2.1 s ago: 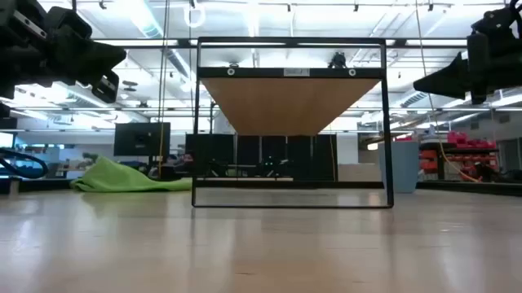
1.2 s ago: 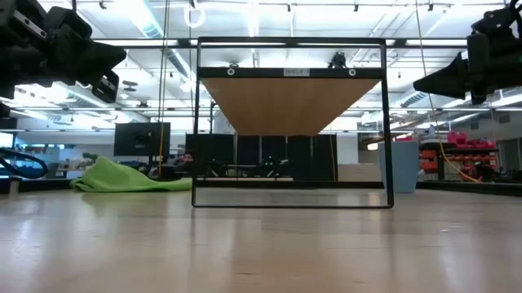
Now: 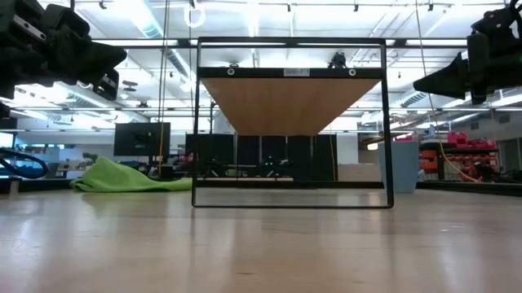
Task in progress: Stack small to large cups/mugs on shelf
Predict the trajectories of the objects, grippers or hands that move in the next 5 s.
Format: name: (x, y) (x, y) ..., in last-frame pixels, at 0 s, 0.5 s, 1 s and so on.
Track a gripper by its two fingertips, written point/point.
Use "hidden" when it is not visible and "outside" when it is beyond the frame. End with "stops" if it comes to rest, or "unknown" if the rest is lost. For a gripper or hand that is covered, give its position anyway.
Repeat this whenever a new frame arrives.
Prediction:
robot's left gripper: (125, 56)/(123, 54) (129, 57)/(127, 54) (135, 28)/(134, 24) (134, 32)/(133, 31) outside outside outside (147, 8)/(147, 6) (146, 9)/(146, 7) stops
robot's right gripper: (414, 86)/(416, 88) (414, 86)/(416, 87) (417, 53)/(418, 60) (429, 11)/(427, 19) outside outside outside outside outside outside outside

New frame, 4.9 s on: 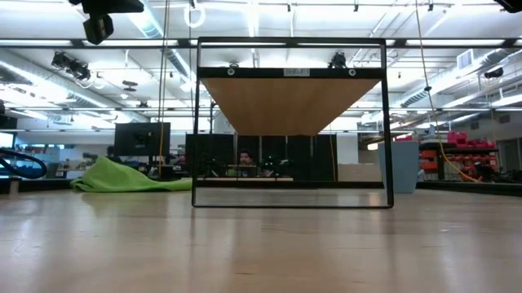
red mug: hidden hidden hidden hidden hidden (378, 7) (321, 13) (289, 19) (289, 27) (298, 37) (297, 40)
robot's left gripper: (144, 12)/(144, 10) (144, 12)/(144, 10) (144, 12)/(144, 10) (144, 12)/(144, 10) (144, 12)/(144, 10) (144, 12)/(144, 11) (144, 13)/(144, 12) (145, 15)/(145, 14) (153, 33)/(154, 31) (174, 23)/(174, 22) (197, 7)/(196, 3)
robot's right gripper: outside outside outside outside outside outside (350, 14)/(350, 14) (325, 8)/(325, 8) (323, 23)/(324, 24) (338, 34)/(339, 35) (329, 37)/(330, 37)

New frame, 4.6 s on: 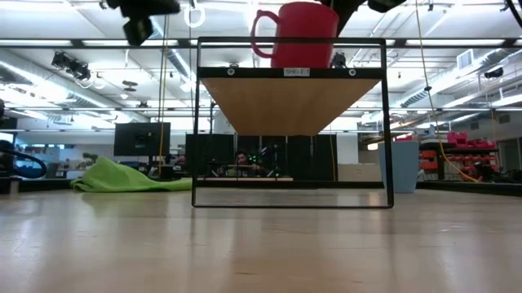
red mug: (300, 39) (296, 41) (291, 42) (288, 43) (286, 46) (284, 46) (282, 45) (283, 45) (284, 43) stops
robot's left gripper: (179, 12)/(179, 9) (205, 13)/(204, 8) (230, 43)/(230, 39) (235, 44)/(236, 39) (234, 45)/(235, 38) (233, 42)/(233, 34) (234, 48)/(235, 39) (231, 54)/(233, 47) (225, 65)/(227, 59) stops
robot's right gripper: (336, 36)/(337, 36) (328, 38)/(329, 38) (326, 39)/(326, 40) (324, 39)/(325, 39) (321, 44)/(322, 45) (319, 45)/(320, 45) (313, 42)/(317, 44) (314, 38)/(325, 44) (314, 36)/(325, 42) (313, 35)/(324, 41) (314, 30)/(325, 37)

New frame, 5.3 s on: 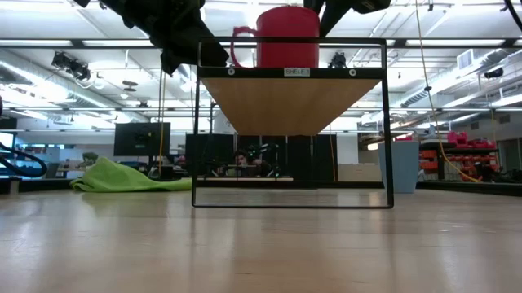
robot's left gripper: (224, 66)/(226, 60) (224, 68)/(226, 61) (222, 70)/(225, 63) (219, 73)/(224, 68) (213, 54)/(217, 49) (212, 52)/(216, 46) (208, 59)/(212, 54) (206, 62)/(210, 58) stops
robot's right gripper: (314, 27)/(325, 34) (316, 14)/(326, 22) outside outside outside (383, 59)/(388, 61) (396, 100)/(402, 100) (405, 131)/(412, 132) (408, 141)/(415, 141) stops

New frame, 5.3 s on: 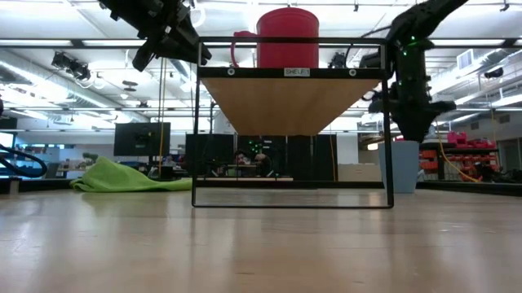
light blue cup: (399, 167) (400, 167) (399, 167) (397, 166) (397, 166) (383, 122) (360, 49) (313, 14) (299, 25) hidden hidden
robot's right gripper: (409, 148)/(416, 148) (410, 154)/(417, 154) (408, 153)/(415, 153) (407, 153)/(412, 153) (408, 152)/(409, 152) (405, 111)/(405, 111) (378, 45)/(378, 45) (330, 15)/(330, 15) (310, 41)/(311, 41) (305, 56)/(305, 56) (304, 52)/(305, 52)

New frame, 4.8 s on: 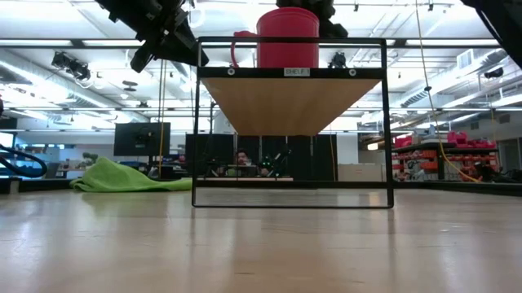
robot's right gripper: (305, 55)/(305, 55) (304, 55)/(304, 56) (304, 61)/(304, 61) (306, 63)/(306, 63) (307, 65)/(307, 65) (306, 63)/(307, 63) (305, 62)/(308, 64) (304, 62)/(307, 64) (299, 61)/(302, 64) (301, 62)/(304, 64) (304, 53)/(308, 55)

